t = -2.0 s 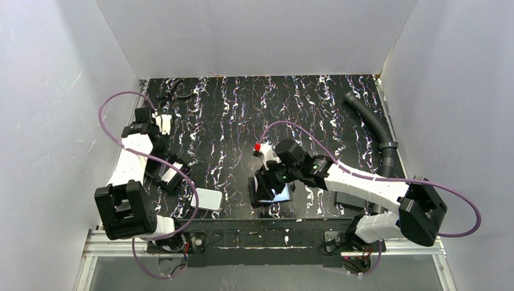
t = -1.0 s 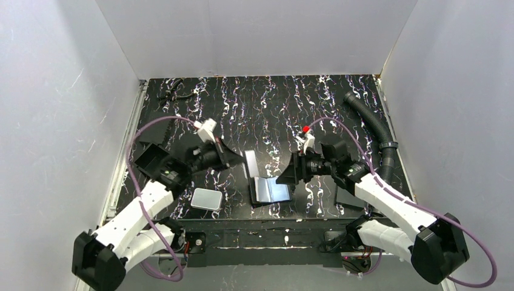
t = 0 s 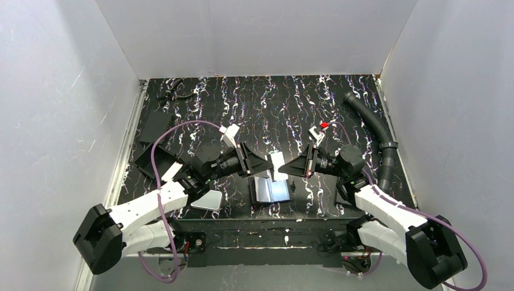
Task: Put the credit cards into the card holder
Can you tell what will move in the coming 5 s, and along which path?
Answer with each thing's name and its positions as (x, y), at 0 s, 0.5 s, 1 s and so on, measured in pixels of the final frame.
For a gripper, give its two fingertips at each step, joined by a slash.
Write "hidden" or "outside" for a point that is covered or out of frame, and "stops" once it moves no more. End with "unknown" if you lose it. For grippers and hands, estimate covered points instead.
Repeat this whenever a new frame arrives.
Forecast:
white card with black stripe: (277, 166) (278, 172) (273, 185) (261, 189) (260, 190) (261, 191) (265, 191) stops
robot's left gripper: (271, 165)/(272, 165) (275, 165)/(275, 165) (271, 185)/(271, 185) (267, 188)/(267, 188) (264, 190)/(264, 190) (267, 189)/(267, 189) stops
robot's right gripper: (279, 169)/(279, 169) (279, 168)/(281, 169) (286, 190)/(289, 191) (283, 194)/(284, 194) (283, 194)/(283, 194) (282, 194)/(283, 194) (283, 187)/(284, 187) stops

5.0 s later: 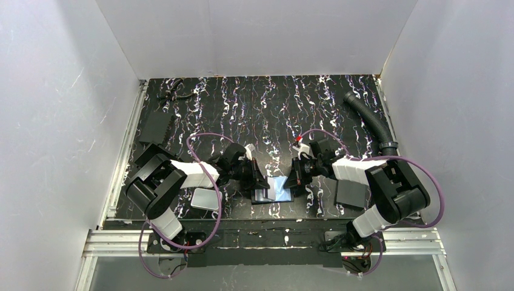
robot's left gripper: (269, 187)/(269, 187) (268, 187)/(268, 187) (268, 186)/(268, 186) (268, 184)/(268, 184) (270, 183)/(270, 183) (268, 186)/(273, 185) (266, 184)/(276, 184) (272, 187)/(283, 187) (273, 187)/(284, 187) (277, 186)/(289, 187) (282, 189)/(294, 189)

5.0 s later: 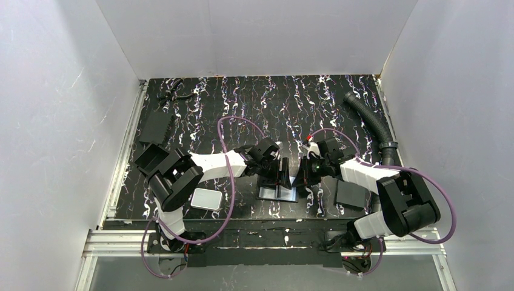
robot's left gripper: (279, 188)/(290, 188) (281, 189)/(294, 189) (282, 192)/(285, 192) (281, 192)/(282, 192) (281, 192)/(282, 192) (281, 192)/(282, 192) (281, 192)/(282, 192) (281, 192)/(282, 192) (274, 190)/(278, 190) (250, 168)/(259, 168) (231, 170)/(246, 170)
robot's right gripper: (292, 185)/(293, 185) (293, 185)/(294, 185) (295, 182)/(298, 183) (296, 186)/(299, 187) (296, 186)/(299, 187) (295, 187)/(298, 188) (293, 186)/(295, 187) (293, 185)/(293, 186) (289, 186)/(291, 187) (272, 188)/(277, 190) (269, 186)/(275, 187)

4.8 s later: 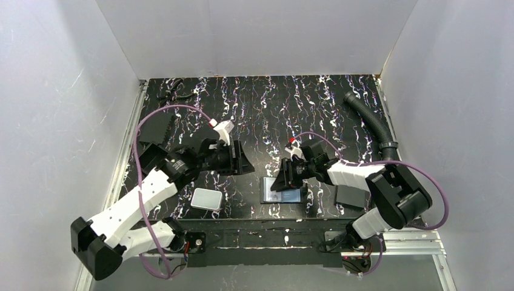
robot's left gripper: (244, 168)/(254, 168) (225, 168)/(243, 166) (157, 162)/(182, 154) (162, 161)/(183, 164) (169, 169)/(188, 171) (171, 170)/(189, 171) (175, 170)/(185, 171) (176, 170)/(183, 171) (177, 171)/(189, 171) (172, 173)/(191, 172) (179, 174)/(189, 173)
robot's right gripper: (271, 188)/(276, 189) (270, 185)/(276, 185) (274, 181)/(281, 180) (269, 187)/(274, 185) (267, 191)/(272, 188) stops

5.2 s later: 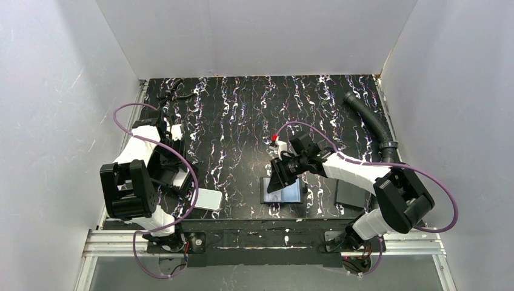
white card with black stripe: (181, 178) (182, 177) (182, 177) (183, 177) (191, 171) (224, 149) (243, 149) (271, 154) (291, 183) (295, 198) (292, 194)
robot's left gripper: (180, 172)/(186, 171) (181, 171)/(184, 171) (179, 171)/(179, 171) (171, 168)/(171, 168) (171, 145)/(171, 145) (221, 142)/(221, 142) (239, 149)/(239, 149) (247, 161)/(254, 160) (272, 192)/(275, 192) stops
robot's right gripper: (267, 191)/(271, 189) (267, 191)/(271, 189) (267, 191)/(271, 189) (268, 190)/(271, 189) (267, 185)/(272, 183) (252, 161)/(255, 161) (254, 149)/(254, 150) (280, 150)/(280, 150) (296, 190)/(296, 190) (292, 189)/(292, 189) (291, 187)/(291, 187)

